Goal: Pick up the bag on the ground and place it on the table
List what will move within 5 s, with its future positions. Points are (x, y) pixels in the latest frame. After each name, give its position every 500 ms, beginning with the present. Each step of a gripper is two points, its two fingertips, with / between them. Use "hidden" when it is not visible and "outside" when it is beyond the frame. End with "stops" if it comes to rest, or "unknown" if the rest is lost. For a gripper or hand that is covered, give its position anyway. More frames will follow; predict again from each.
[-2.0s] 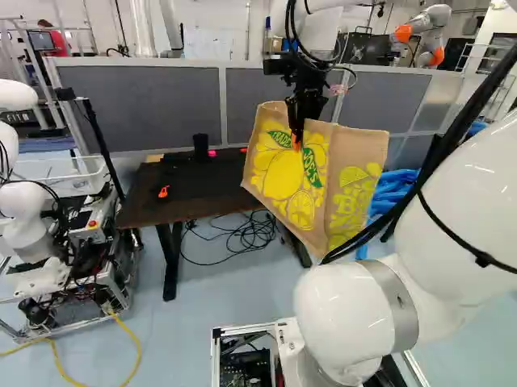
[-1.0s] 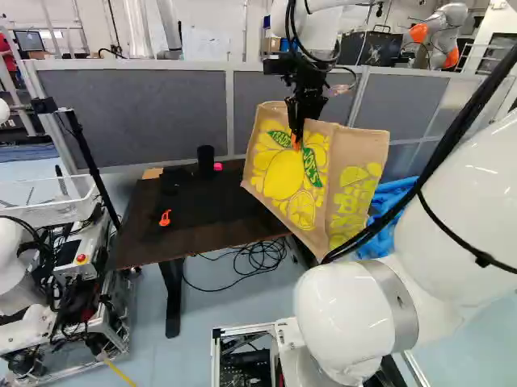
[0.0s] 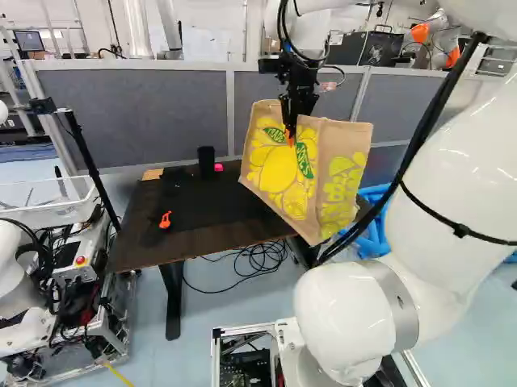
burlap tote bag with lemon print: (305, 169) (288, 164) (276, 167) (270, 168) (266, 170) (266, 173) (267, 177) stops
black gripper with orange fingertips: (289, 147)/(292, 145) (274, 143)/(277, 141) (267, 148)/(270, 146) (264, 151)/(267, 149) (262, 153)/(265, 151) (261, 156)/(264, 155) (254, 153)/(271, 153) (245, 148)/(280, 149) (246, 147)/(280, 148) (247, 144)/(283, 144) (248, 141)/(284, 142)

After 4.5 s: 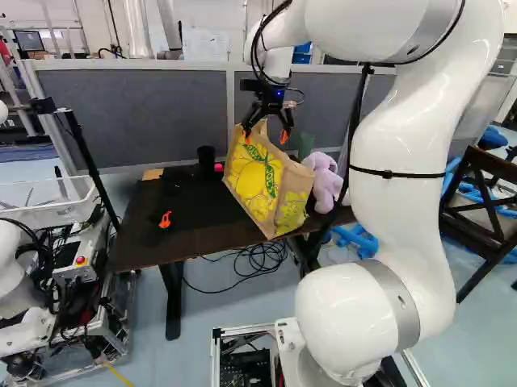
burlap tote bag with lemon print: (267, 180) (267, 179) (267, 179) (265, 172) (261, 162) (258, 152) (257, 148) stops

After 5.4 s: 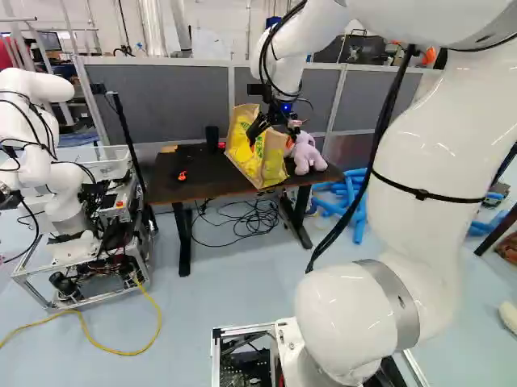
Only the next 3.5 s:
black gripper with orange fingertips: (252, 151)/(289, 147) (254, 156)/(291, 151) (256, 162)/(293, 155) (258, 167)/(295, 160) (260, 172)/(297, 164) (262, 177)/(300, 168) (264, 180)/(302, 171) (265, 181)/(303, 173)

